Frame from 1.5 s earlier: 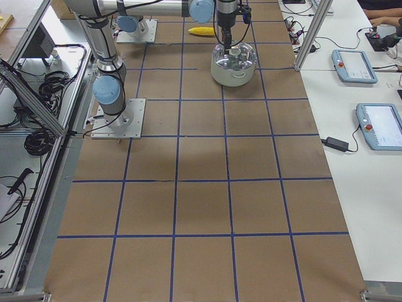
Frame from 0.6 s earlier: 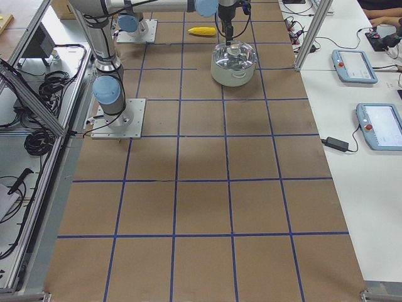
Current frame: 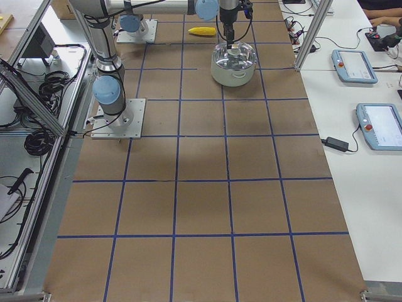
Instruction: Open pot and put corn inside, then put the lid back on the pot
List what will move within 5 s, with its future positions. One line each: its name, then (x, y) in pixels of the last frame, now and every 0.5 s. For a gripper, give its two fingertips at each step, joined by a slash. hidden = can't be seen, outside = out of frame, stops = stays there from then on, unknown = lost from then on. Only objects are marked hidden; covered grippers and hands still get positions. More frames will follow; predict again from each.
robot's right gripper: (226, 36)/(229, 48) (228, 38)/(230, 51) (226, 35)/(230, 48) (223, 37)/(228, 49) (225, 34)/(231, 46) (229, 37)/(237, 48) (229, 39)/(237, 49) (229, 41)/(237, 51) (229, 42)/(236, 51) stops

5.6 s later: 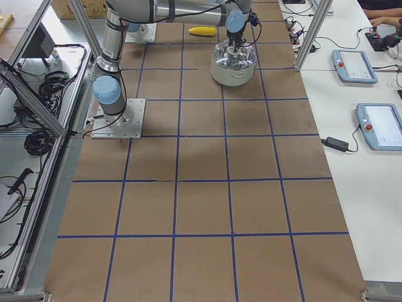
glass pot lid: (234, 54) (234, 54) (236, 53) (237, 52) (239, 54) (242, 58) (244, 61) (243, 64) (242, 67) (242, 71) (242, 76)
robot's left gripper: outside outside outside outside outside outside/(214, 4) (213, 4)/(211, 13) (213, 12)/(209, 20) (212, 15)/(208, 22) (212, 17)/(207, 24) (211, 21)/(207, 28)
robot's right gripper: (230, 46)/(235, 51) (231, 45)/(236, 50) (234, 41)/(239, 47) (236, 40)/(240, 46) (238, 43)/(243, 49) (241, 45)/(245, 52) (243, 50)/(246, 58) (242, 55)/(245, 62) (241, 55)/(244, 62) (241, 58)/(244, 66) (241, 65)/(244, 73)

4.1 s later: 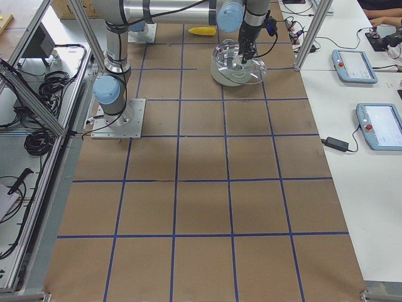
glass pot lid: (242, 67) (242, 72) (242, 76) (244, 81) (248, 85) (252, 89) (250, 94) (249, 100) (248, 105) stops
yellow corn cob: (202, 31) (202, 31) (202, 31) hidden hidden hidden hidden hidden (202, 28) (204, 17) (207, 1)
robot's left gripper: (212, 15)/(208, 22) (212, 17)/(207, 24) (211, 21)/(207, 28) (209, 23)/(206, 29) (207, 24)/(204, 31) (206, 24)/(203, 31) (204, 25)/(202, 32) (205, 27)/(204, 32) (205, 27)/(205, 29) (205, 15)/(205, 17) outside
robot's right gripper: (241, 55)/(244, 62) (241, 59)/(244, 67) (241, 66)/(244, 74) (244, 71)/(247, 79) (250, 72)/(253, 80) (251, 78)/(254, 85) (249, 83)/(252, 91) (248, 90)/(250, 97) (247, 95)/(250, 102) stops

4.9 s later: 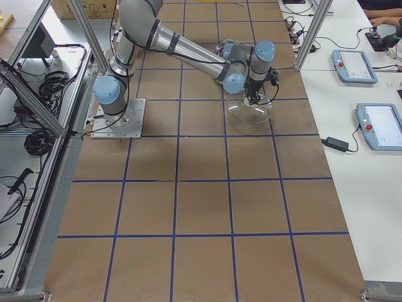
glass pot lid: (250, 107) (250, 99) (251, 90) (251, 78) (251, 68) (249, 65) (243, 61) (239, 58) (237, 55) stops
yellow corn cob: (206, 0) (211, 7) (215, 14) hidden hidden (234, 42) (235, 57) (235, 64) stops
robot's left gripper: outside/(209, 0) outside (218, 16)/(218, 18) (226, 25)/(226, 27) (238, 32)/(238, 34) (239, 37)/(239, 40) (235, 36)/(235, 44) (236, 28)/(236, 37) (238, 15)/(238, 23) outside outside
robot's right gripper: (249, 96)/(251, 104) (250, 90)/(253, 98) (250, 78)/(252, 86) (250, 65)/(253, 73) (250, 57)/(252, 65) (249, 53)/(251, 61) (243, 47)/(245, 55) (234, 48)/(236, 56) (231, 45)/(233, 53) stops

